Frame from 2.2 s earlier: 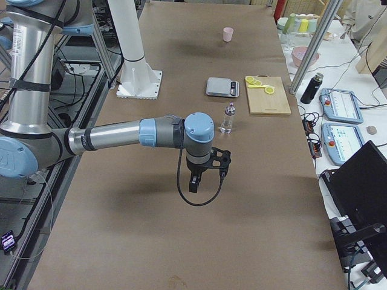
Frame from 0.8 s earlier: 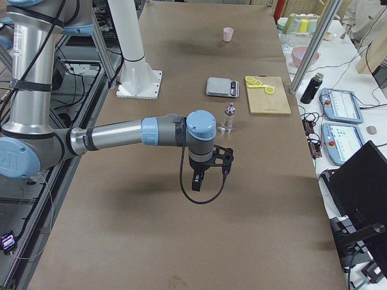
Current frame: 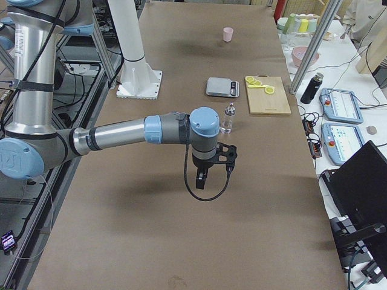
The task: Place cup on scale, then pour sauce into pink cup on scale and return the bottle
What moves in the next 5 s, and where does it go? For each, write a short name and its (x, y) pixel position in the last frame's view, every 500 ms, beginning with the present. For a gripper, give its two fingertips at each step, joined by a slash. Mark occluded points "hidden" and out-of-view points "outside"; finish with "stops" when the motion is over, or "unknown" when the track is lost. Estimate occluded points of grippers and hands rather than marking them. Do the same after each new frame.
pink plastic cup: (228, 34) (228, 34) (228, 34) (228, 34) (228, 34) (229, 35) (230, 35) (231, 37) (232, 44) (231, 52) (227, 63)
robot's left gripper: outside outside/(228, 3) (231, 8)/(231, 13) (231, 17)/(232, 23) (231, 25)/(232, 30) (229, 28)/(230, 33) (228, 33)/(228, 35) (231, 33)/(231, 33) (235, 35)/(235, 35) (227, 55)/(227, 55) (222, 70)/(222, 71)
robot's right gripper: (206, 166)/(202, 186) (209, 162)/(205, 182) (217, 156)/(215, 177) (222, 156)/(222, 177) (223, 156)/(224, 178) (223, 157)/(224, 178) (222, 157)/(223, 178) (223, 151)/(225, 172) (223, 143)/(225, 163) (223, 142)/(226, 162) (225, 137)/(227, 157)

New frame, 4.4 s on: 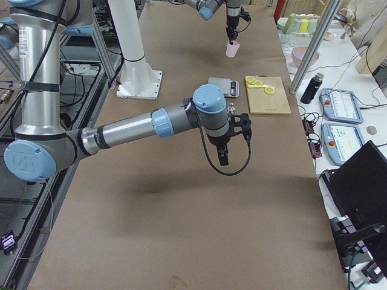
pink plastic cup: (232, 49) (228, 60) (225, 71) (222, 78) stops
robot's left gripper: (229, 49)/(229, 50) (223, 67)/(223, 67) (221, 75)/(221, 75) (219, 77)/(219, 77) (218, 78)/(219, 78) (220, 66)/(225, 72) (221, 51)/(227, 57) (223, 47)/(228, 53) stops
robot's right gripper: (223, 142)/(226, 162) (224, 139)/(227, 160) (226, 128)/(229, 148) (226, 116)/(230, 135) (225, 109)/(230, 127) (227, 97)/(233, 115) (220, 87)/(225, 102) (210, 94)/(216, 106) (209, 106)/(215, 119) (211, 113)/(217, 125) (216, 115)/(222, 126)

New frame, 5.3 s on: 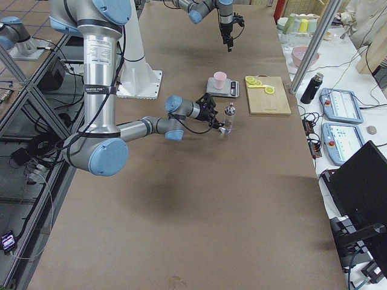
clear glass sauce bottle: (228, 119) (228, 119) (229, 118) (231, 117) (233, 116) (240, 106) (242, 96) (236, 93) (229, 90) (228, 87) (229, 86)
robot's left gripper: (225, 47)/(229, 54) (225, 48)/(229, 55) (225, 48)/(229, 55) (226, 47)/(230, 54) (226, 47)/(231, 54) (232, 39)/(235, 46) (238, 23)/(239, 31) (239, 17)/(240, 25) (240, 14)/(240, 23) (241, 17)/(240, 26) (241, 18)/(241, 26)
robot's right gripper: (219, 115)/(225, 125) (223, 117)/(229, 127) (227, 116)/(232, 126) (230, 114)/(235, 123) (236, 112)/(241, 119) (244, 107)/(250, 111) (243, 95)/(248, 95) (235, 90)/(239, 86) (230, 89)/(233, 82) (229, 90)/(232, 81) (233, 89)/(236, 80)

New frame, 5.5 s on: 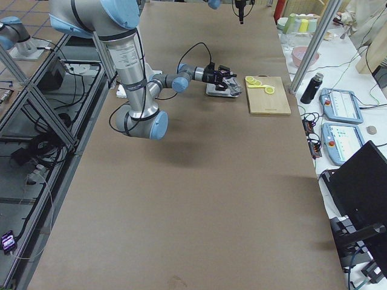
clear glass sauce bottle: (231, 85) (231, 85) (230, 86) (233, 90) (231, 97) (227, 112) (225, 125) (226, 133) (225, 137) stops
robot's right gripper: (235, 88)/(237, 78) (235, 87)/(236, 77) (234, 88)/(236, 80) (235, 90)/(239, 87) (233, 98)/(237, 100) (228, 114)/(230, 120) (231, 127)/(233, 136) (231, 131)/(233, 140) (231, 133)/(232, 142) stops

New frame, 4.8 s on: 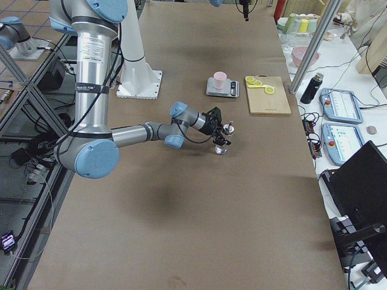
robot's left gripper: (246, 15)/(246, 24) (246, 15)/(246, 24) (246, 16)/(246, 24) (246, 16)/(246, 24) (246, 16)/(246, 24) (246, 16)/(245, 24) (246, 14)/(246, 22) (244, 2)/(244, 9) outside outside/(230, 1) outside/(228, 2)
robot's right gripper: (229, 135)/(230, 144) (229, 136)/(230, 144) (227, 132)/(229, 145) (221, 131)/(222, 144) (216, 124)/(218, 140) (235, 119)/(238, 136) (250, 127)/(257, 144) (232, 170)/(235, 191) (228, 177)/(228, 198) (229, 172)/(227, 193) (228, 173)/(226, 194)

